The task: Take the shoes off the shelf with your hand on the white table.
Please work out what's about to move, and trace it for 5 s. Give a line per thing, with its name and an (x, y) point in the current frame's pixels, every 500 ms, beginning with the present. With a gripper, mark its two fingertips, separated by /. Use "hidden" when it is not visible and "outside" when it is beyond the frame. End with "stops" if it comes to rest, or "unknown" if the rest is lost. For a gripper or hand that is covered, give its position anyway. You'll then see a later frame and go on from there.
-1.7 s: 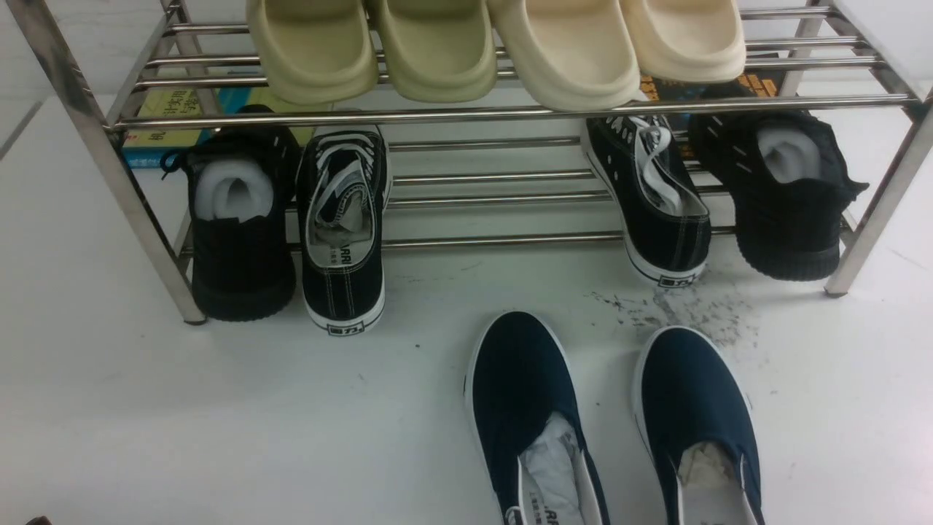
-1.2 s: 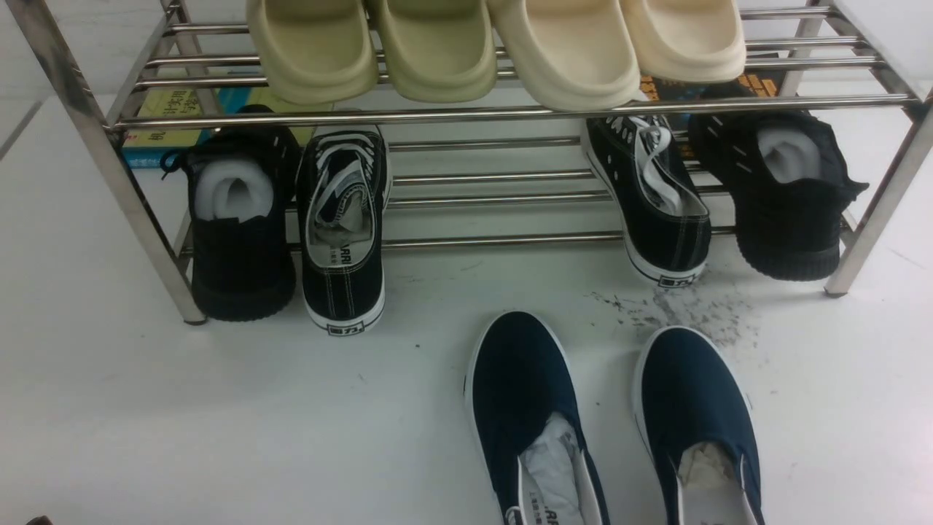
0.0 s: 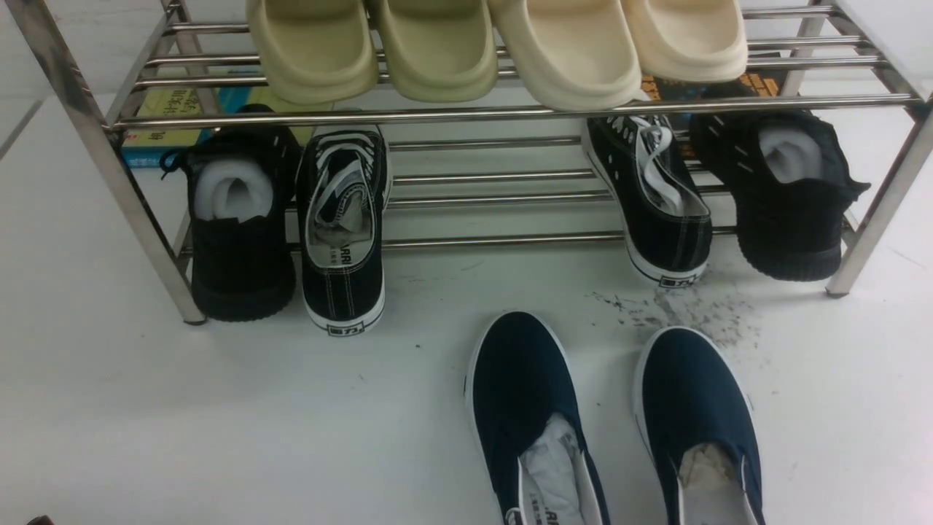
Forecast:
black canvas sneaker with white laces: (650, 198) (650, 198) (650, 198) (650, 198) (650, 198) (689, 197) (729, 226) (817, 302) (880, 396) (897, 380) (908, 397)
robot's left gripper: outside outside outside/(108, 519) outside/(111, 506) (95, 510)/(96, 486) (94, 510)/(95, 485) (94, 510)/(95, 485) (94, 510)/(95, 485) (94, 510)/(95, 485) (67, 479)/(70, 455) (69, 482)/(74, 458)
robot's right gripper: outside outside (659, 284)/(699, 266) (613, 225)/(668, 200) (613, 230)/(658, 209) (660, 222)/(662, 221) (686, 225)/(688, 225) (841, 363)/(844, 361) outside outside outside

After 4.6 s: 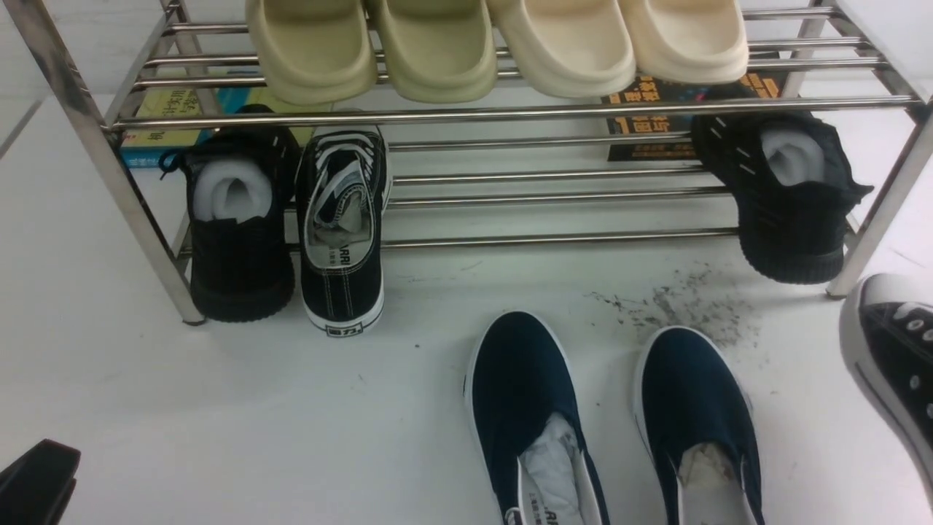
black canvas sneaker with white laces: (901, 376) (907, 396) (902, 394) (904, 409) (904, 415) (904, 423) stops
black canvas sneaker with white laces: (344, 225) (344, 225) (344, 225) (344, 225) (344, 225) (344, 225) (344, 225) (344, 225) (344, 225) (354, 233) (405, 273)
robot's left gripper: (60, 471)/(63, 448) (70, 483)/(75, 459) (78, 492)/(83, 467) (80, 494)/(85, 469) (80, 494)/(85, 469) (49, 483)/(60, 459) (70, 415)/(72, 415) (273, 295)/(275, 295) (348, 239)/(391, 238) (358, 245)/(392, 245) (422, 267)/(424, 267)

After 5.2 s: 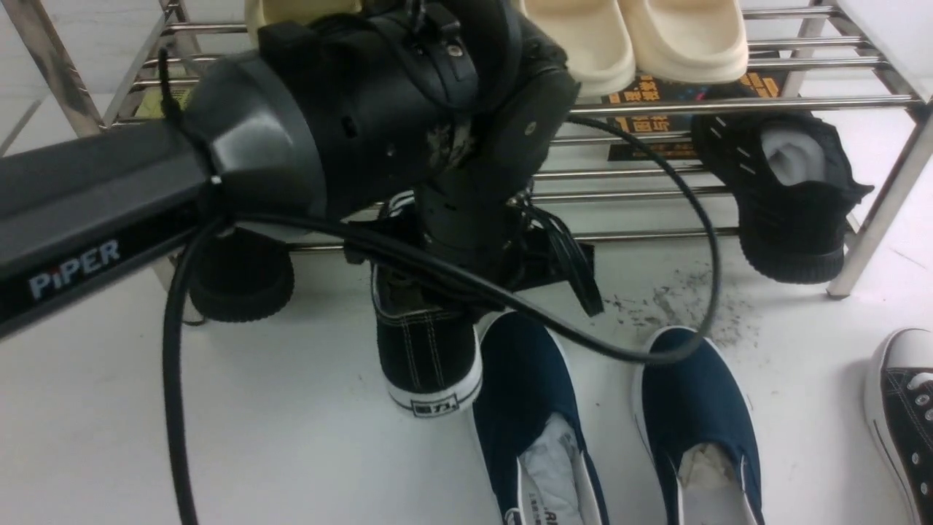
black canvas sneaker with white laces: (426, 289) (581, 354) (733, 408) (837, 452) hidden hidden hidden hidden (828, 436) stops
robot's left gripper: (467, 297)/(469, 297) (639, 398)/(642, 398) (841, 419)/(844, 419) (930, 476)/outside (910, 470)/(916, 471) (877, 457)/(886, 459) (864, 460)/(883, 464) (818, 439)/(907, 465) (886, 344)/outside (885, 68)/(896, 68) (457, 124)/(457, 124)

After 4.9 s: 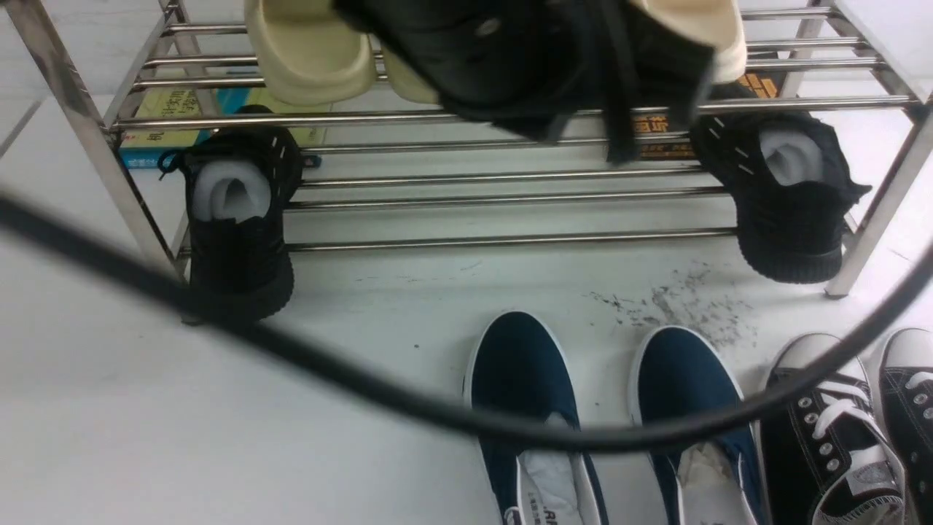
robot's left gripper: (562, 109)/(562, 109) (380, 167)/(380, 167) (381, 170)/(382, 170) (389, 178)/(392, 179) (360, 156)/(364, 156) (100, 306)/(104, 307) (219, 428)/(222, 429) (298, 449)/(302, 452) (135, 476)/(139, 475) outside outside

